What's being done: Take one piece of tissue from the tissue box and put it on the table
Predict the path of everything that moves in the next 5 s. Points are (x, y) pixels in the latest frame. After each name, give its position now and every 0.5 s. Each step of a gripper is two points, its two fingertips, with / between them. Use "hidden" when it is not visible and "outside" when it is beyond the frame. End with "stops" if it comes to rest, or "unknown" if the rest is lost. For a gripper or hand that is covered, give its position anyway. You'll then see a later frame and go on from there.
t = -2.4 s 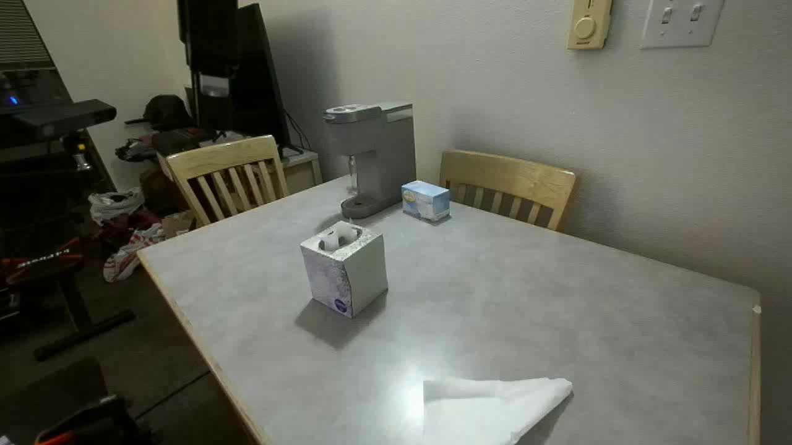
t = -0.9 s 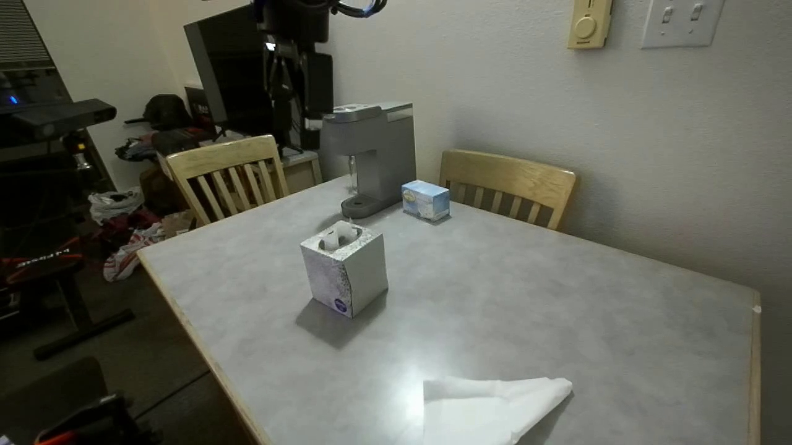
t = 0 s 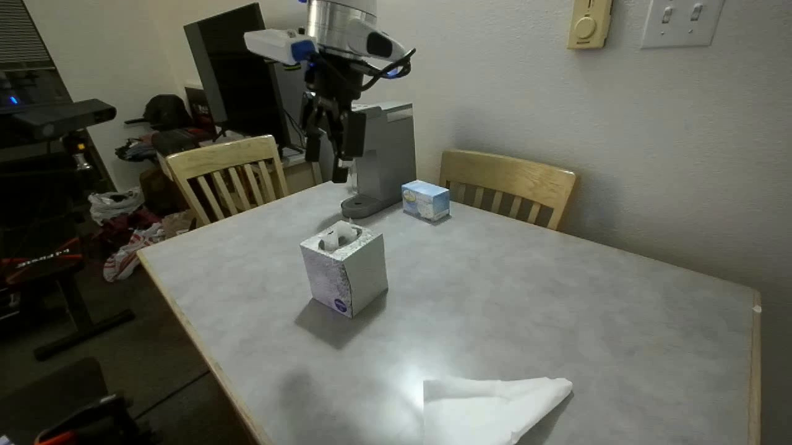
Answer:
black two-finger gripper: (312, 161)/(339, 182) (313, 168)/(336, 190) (314, 175)/(333, 198) (311, 197)/(329, 220) (308, 222)/(324, 245) (311, 226)/(324, 243) (314, 229)/(323, 241) (314, 229)/(322, 241) (313, 229)/(321, 241) (320, 218)/(338, 239) (330, 222)/(351, 243)

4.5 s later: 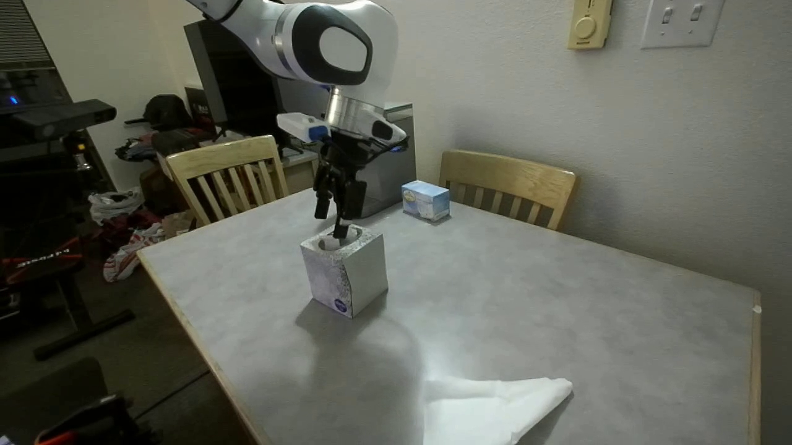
white tissue: (339, 236) (339, 236) (338, 238) (337, 240) (337, 233) (340, 216) (343, 198) (347, 179) (350, 160) (371, 136) (411, 157)
black two-finger gripper: (321, 218)/(339, 239) (331, 222)/(352, 243) (334, 233)/(347, 247) (339, 239)/(342, 244) (336, 227)/(337, 231) (336, 198)/(337, 202) (336, 167)/(337, 171) (337, 136)/(338, 140) (341, 100)/(343, 103) (355, 76)/(358, 77) (394, 97)/(397, 98)

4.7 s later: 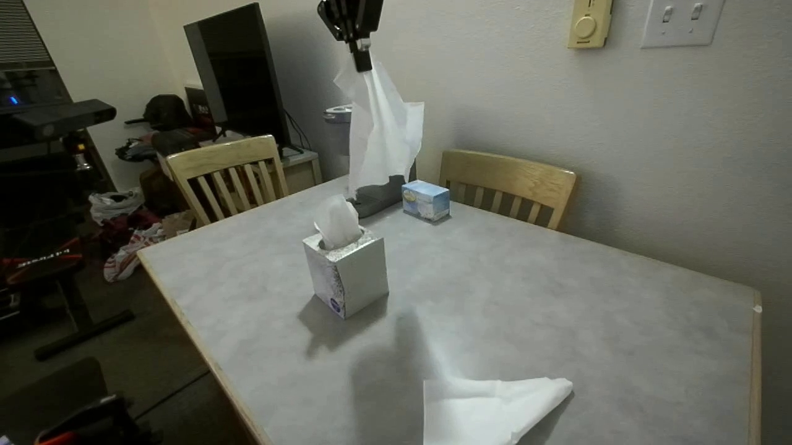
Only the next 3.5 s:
white tissue: (380, 127) (427, 172) (474, 217) (483, 281) (467, 357) (461, 397) (464, 397) (468, 395)
black two-finger gripper: (361, 69)/(364, 70) (411, 111)/(414, 112) (460, 154)/(465, 154) (476, 225)/(481, 226) (468, 316)/(475, 318) (460, 381)/(466, 384) (450, 370)/(477, 388) (442, 299)/(506, 335)

